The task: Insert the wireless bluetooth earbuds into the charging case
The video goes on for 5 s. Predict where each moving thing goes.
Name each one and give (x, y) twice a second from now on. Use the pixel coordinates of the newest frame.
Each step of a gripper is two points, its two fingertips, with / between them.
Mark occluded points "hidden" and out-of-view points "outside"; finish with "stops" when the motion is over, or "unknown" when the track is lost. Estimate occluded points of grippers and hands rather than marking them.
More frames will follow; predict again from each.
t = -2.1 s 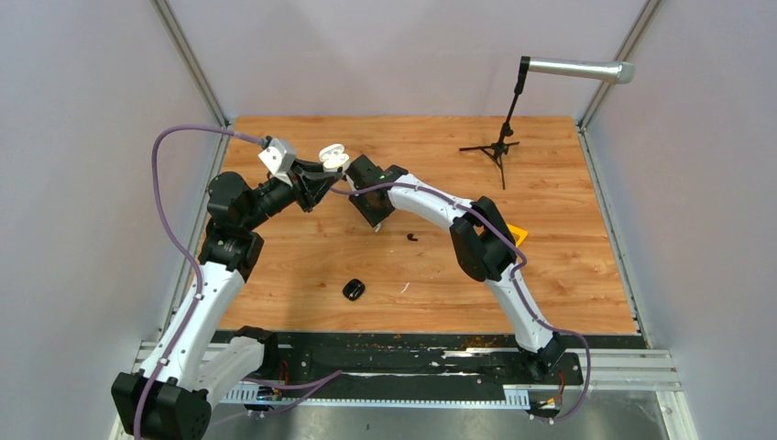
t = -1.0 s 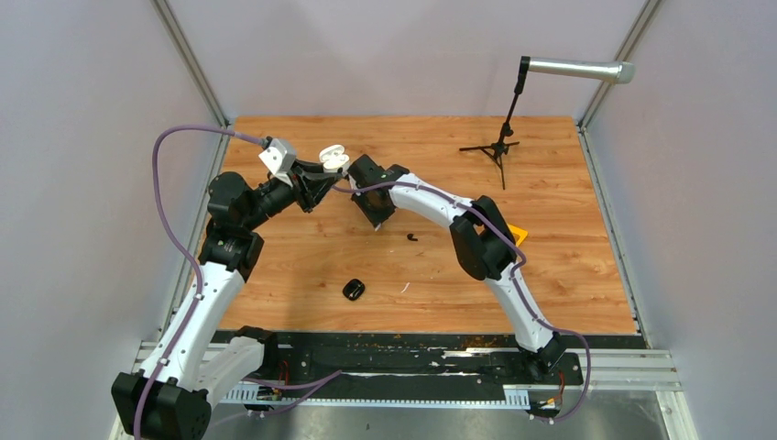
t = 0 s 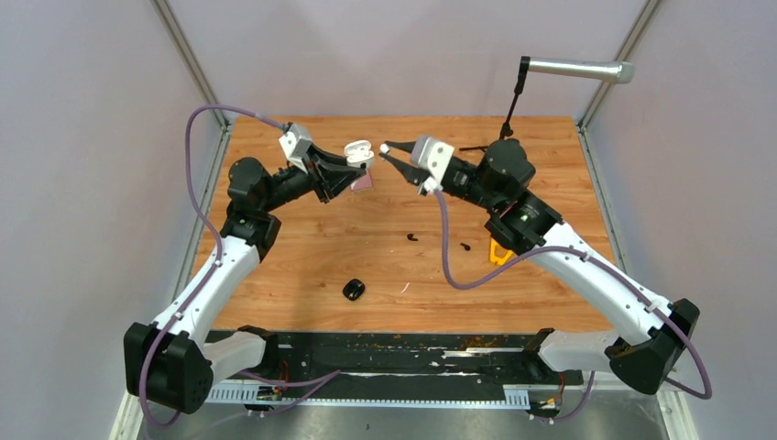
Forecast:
white earbud: (384, 148) (364, 155) (356, 157) (354, 158) (353, 158) (353, 158) hidden hidden hidden (409, 266) (426, 267)
robot's right gripper: (380, 152)/(383, 143) (357, 158)/(359, 149) (350, 167)/(352, 159) (349, 162)/(351, 154) (350, 161)/(352, 154) (350, 162)/(352, 154) (350, 161)/(352, 153) (350, 161)/(352, 153) (349, 165)/(352, 152) (347, 166)/(351, 150) (355, 164)/(360, 147)

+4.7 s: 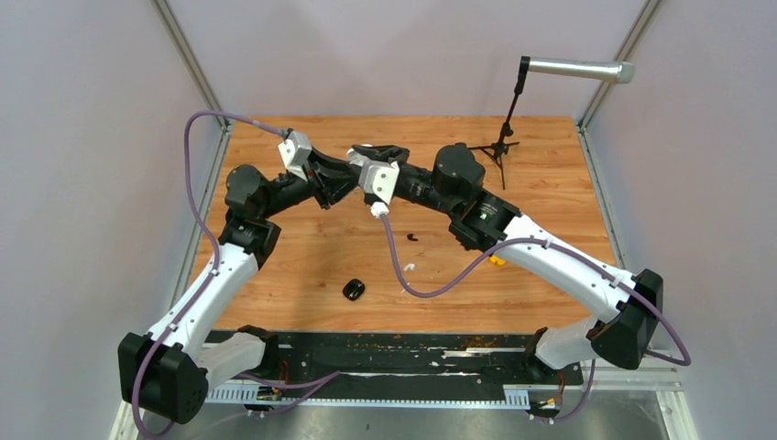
white charging case: (359, 157) (353, 158) (351, 160) (350, 161) (349, 161) (348, 162) (348, 162) (348, 162) (348, 165) (346, 162) (344, 160)
white earbud: (409, 266) (437, 267) (437, 267) hidden hidden hidden hidden hidden (410, 258) (406, 257) hidden
robot's left gripper: (365, 167)/(368, 174) (356, 169)/(360, 174) (353, 170)/(357, 174) (351, 171)/(356, 176) (351, 171)/(355, 176) (350, 171)/(354, 176) (350, 171)/(354, 176) (350, 172)/(354, 177) (350, 176)/(354, 180) (347, 172)/(352, 177) (344, 171)/(349, 175)
robot's right gripper: (348, 163)/(352, 147) (381, 168)/(389, 148) (448, 236)/(449, 227) (448, 274)/(444, 264) (441, 274)/(437, 267) (438, 272)/(435, 265) (434, 270)/(432, 266) (417, 259)/(418, 256) (406, 261)/(409, 258) (407, 246)/(408, 239) (407, 257)/(398, 247)

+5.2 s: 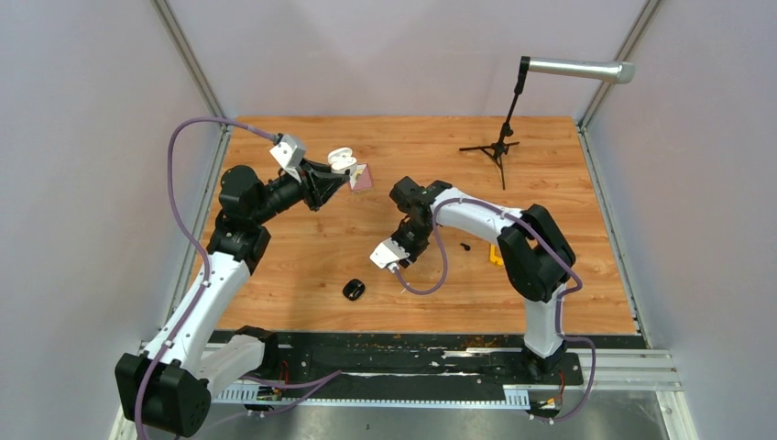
white charging case: (342, 159) (342, 159) (342, 159) (342, 159) (346, 155) (354, 144) (362, 132) (369, 120) stops
white earbud: hidden hidden hidden hidden hidden (396, 164) (375, 129) (356, 96) (356, 101) stops
robot's left gripper: (343, 170)/(348, 175) (343, 169)/(348, 174) (344, 169)/(348, 174) (344, 169)/(348, 174) (345, 169)/(349, 174) (357, 148)/(361, 152) (379, 149)/(382, 154) (376, 131)/(380, 136) (375, 129)/(379, 134) stops
robot's right gripper: (404, 260)/(398, 255) (404, 260)/(398, 254) (405, 261)/(399, 256) (402, 261)/(397, 257) (390, 250)/(388, 246) (405, 153)/(406, 149) (374, 94)/(375, 90) (356, 95)/(359, 92) (355, 102)/(358, 99) (356, 103)/(359, 100) (355, 108)/(358, 105)

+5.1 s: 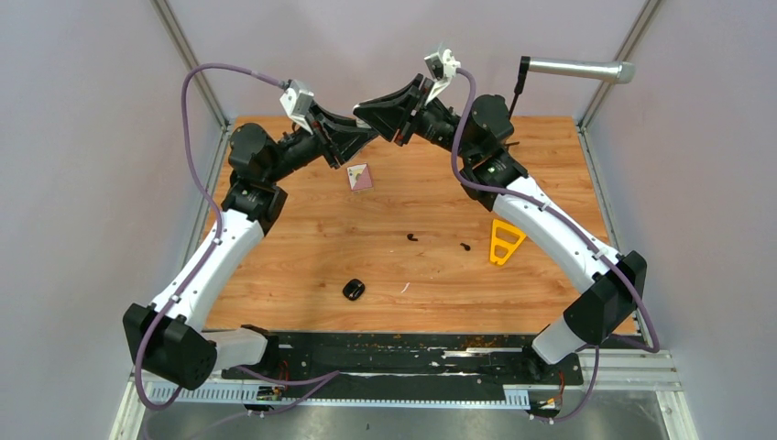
white charging case: (364, 117) (364, 115) (363, 115) (362, 114) (362, 113) (361, 114) (360, 117) (358, 120) (367, 149) (368, 167) (367, 169)
robot's left gripper: (373, 125)/(377, 130) (372, 124)/(376, 129) (371, 124)/(375, 129) (369, 122)/(373, 127) (368, 123)/(372, 127) (367, 123)/(371, 128) (366, 124)/(370, 129) (366, 128)/(370, 133) (369, 159)/(372, 166) (371, 176)/(374, 183) (371, 177)/(374, 185)
robot's right gripper: (356, 107)/(359, 104) (356, 106)/(359, 103) (357, 105)/(360, 102) (356, 105)/(359, 102) (355, 107)/(358, 103) (356, 109)/(359, 105) (352, 110)/(360, 100) (351, 99)/(362, 84) (383, 149)/(396, 116) (373, 182)/(380, 151) (366, 177)/(373, 149)

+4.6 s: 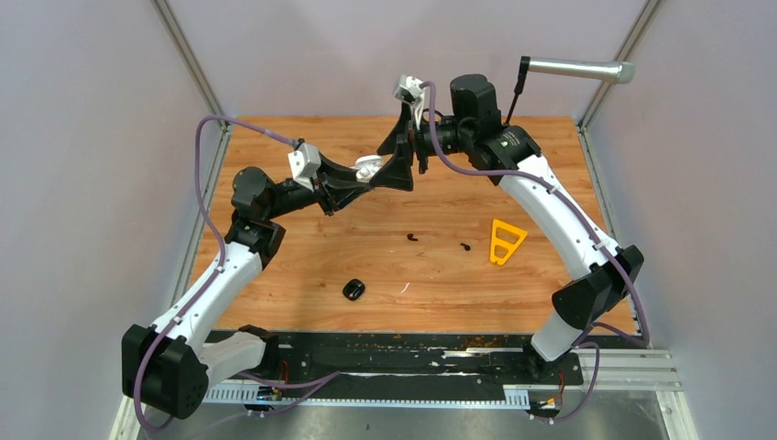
white charging case: (368, 168) (367, 170) (365, 171) (366, 170) (367, 169) (368, 169) (365, 194) (366, 213) (367, 227) stops
robot's left gripper: (371, 176)/(374, 184) (371, 178)/(374, 185) (371, 179)/(374, 186) (371, 179)/(374, 186) (371, 179)/(374, 186) (370, 175)/(373, 181) (365, 194)/(369, 199) (361, 223)/(365, 224) (364, 235)/(368, 234) (362, 236)/(367, 235) (347, 236)/(359, 235)
robot's right gripper: (370, 182)/(376, 152) (365, 175)/(373, 147) (364, 174)/(372, 148) (366, 172)/(375, 147) (368, 176)/(373, 151) (372, 183)/(371, 158) (405, 161)/(416, 140) (420, 183)/(434, 159) (427, 186)/(442, 158) (428, 189)/(443, 162) (431, 193)/(447, 165)

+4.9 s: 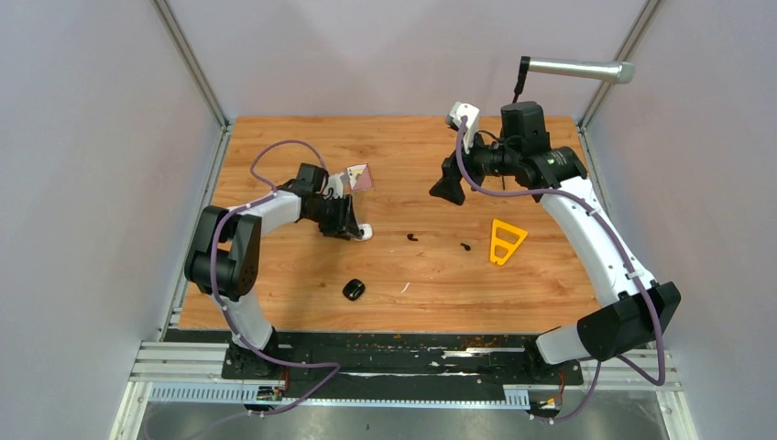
black charging case: (353, 289) (353, 289) (353, 289) hidden hidden hidden hidden (409, 287) (407, 285) stops
robot's left gripper: (351, 237)/(361, 236) (326, 224)/(337, 229) (332, 264)/(331, 278) (349, 282)/(341, 295) (398, 281)/(390, 294) (371, 242)/(372, 262) (305, 219)/(321, 229) (303, 222)/(319, 231) (306, 221)/(322, 229) (305, 220)/(321, 228) (301, 217)/(318, 223)
robot's right gripper: (431, 191)/(446, 163) (428, 236)/(437, 204) (430, 206)/(446, 175) (437, 197)/(456, 168) (437, 202)/(456, 175) (446, 244)/(451, 217) (427, 293)/(413, 269) (423, 294)/(409, 262) (408, 263)/(403, 231) (400, 261)/(411, 235) (399, 289)/(413, 270)

